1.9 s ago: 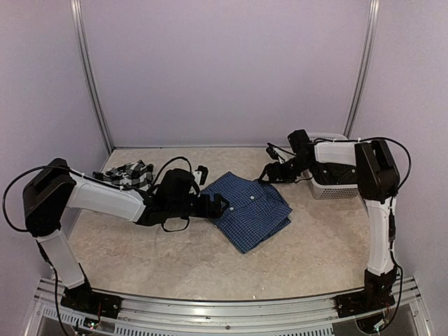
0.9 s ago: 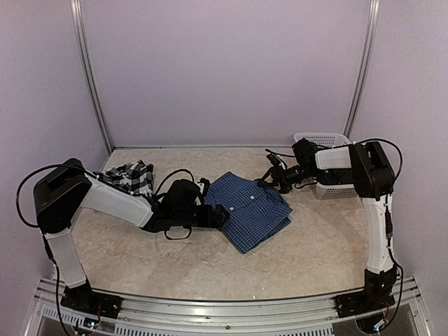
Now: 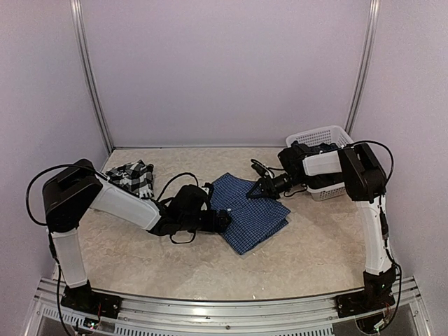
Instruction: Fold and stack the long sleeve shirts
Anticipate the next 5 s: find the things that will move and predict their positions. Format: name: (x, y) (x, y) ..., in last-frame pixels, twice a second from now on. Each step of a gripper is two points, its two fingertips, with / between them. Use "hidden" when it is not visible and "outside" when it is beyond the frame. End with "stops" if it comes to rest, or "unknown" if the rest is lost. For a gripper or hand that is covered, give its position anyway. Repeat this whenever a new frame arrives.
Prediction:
blue checked shirt: (246, 212) (246, 212) (245, 213) (270, 175) (280, 183) (263, 200) (250, 210) (249, 214) stops
robot's left gripper: (207, 218)/(230, 220) (207, 218)/(231, 220) (206, 218)/(230, 221) (186, 183)/(213, 184) (149, 177)/(176, 174) (140, 176)/(167, 172) (136, 175)/(163, 172) (136, 175)/(163, 172) (136, 179)/(163, 177) (138, 182)/(165, 180) (140, 183)/(166, 181)
robot's right gripper: (247, 198)/(252, 202) (248, 198)/(254, 201) (250, 202)/(251, 203) (265, 167)/(268, 167) (272, 155)/(275, 153) (243, 202)/(244, 199) (230, 227)/(238, 211) (214, 239)/(227, 218) (230, 206)/(245, 194) (235, 208)/(247, 199) (237, 216)/(248, 206)

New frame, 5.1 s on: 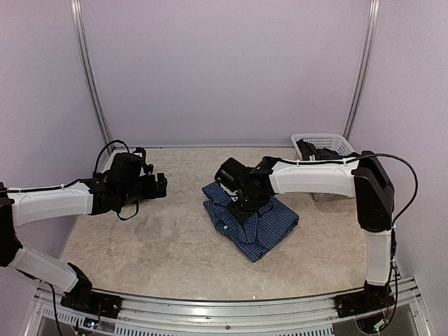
blue checked shirt: (249, 215) (249, 216) (249, 216) (249, 216) (249, 216) (246, 216) (238, 218) (221, 218) (220, 218) (220, 218) (224, 218)
robot's left gripper: (140, 183)/(166, 181) (140, 183)/(166, 181) (145, 186)/(170, 184) (162, 195)/(185, 190) (200, 220)/(221, 214) (209, 228)/(229, 220) (210, 215)/(227, 207) (166, 174)/(187, 167) (165, 220)/(186, 211) (182, 244)/(199, 230) (180, 231)/(194, 217)
robot's right gripper: (236, 217)/(248, 207) (231, 229)/(242, 219) (227, 210)/(243, 198) (255, 198)/(275, 189) (263, 200)/(282, 198) (261, 200)/(277, 200) (258, 219)/(274, 219) (218, 228)/(236, 224) (238, 167)/(256, 163) (238, 188)/(252, 187) (250, 203)/(261, 203)

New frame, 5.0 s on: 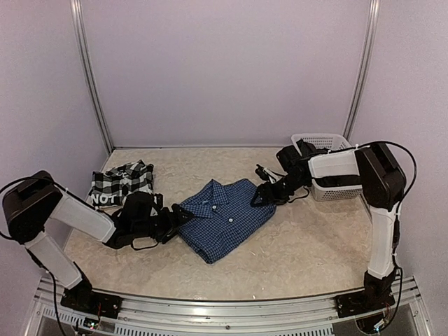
blue checked shirt: (224, 218) (218, 220) (218, 220) (220, 219) (223, 218) (199, 203) (175, 187) (150, 171) (133, 167) (119, 164) (116, 173)
black and white plaid shirt: (123, 185) (123, 185) (123, 185) (123, 185) (123, 185) (123, 185) (123, 186) (122, 186) (114, 189) (106, 191) (107, 191)
robot's left gripper: (179, 229)/(193, 214) (166, 211)/(183, 198) (173, 226)/(183, 218) (185, 224)/(189, 219) (191, 221)/(191, 220) (177, 182)/(177, 182) (165, 150)/(166, 150) (127, 151)/(127, 151) (101, 155)/(101, 155) (92, 140)/(93, 140) (84, 165)/(86, 164)
robot's right gripper: (251, 205)/(262, 206) (254, 210)/(269, 210) (250, 208)/(263, 209) (246, 211)/(257, 213) (246, 211)/(256, 213) (253, 209)/(265, 211) (253, 202)/(265, 203) (253, 205)/(264, 205) (252, 208)/(262, 209) stops

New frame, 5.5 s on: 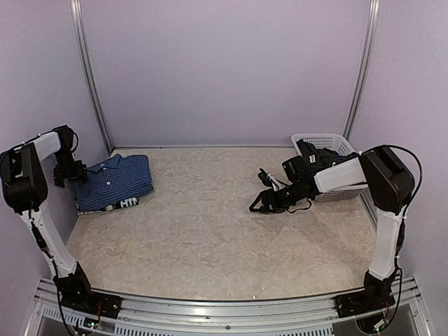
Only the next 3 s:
robot's left gripper: (65, 186)/(84, 182) (85, 168)/(107, 164) (98, 195)/(118, 190) (90, 158)/(113, 153) (83, 140)/(105, 131) (78, 126)/(104, 120) (76, 130)/(103, 124)
robot's right gripper: (251, 209)/(261, 210) (254, 209)/(264, 210) (257, 192)/(268, 192) (264, 186)/(280, 184) (289, 148)/(312, 144) (306, 133)/(333, 127) (306, 133)/(333, 127)

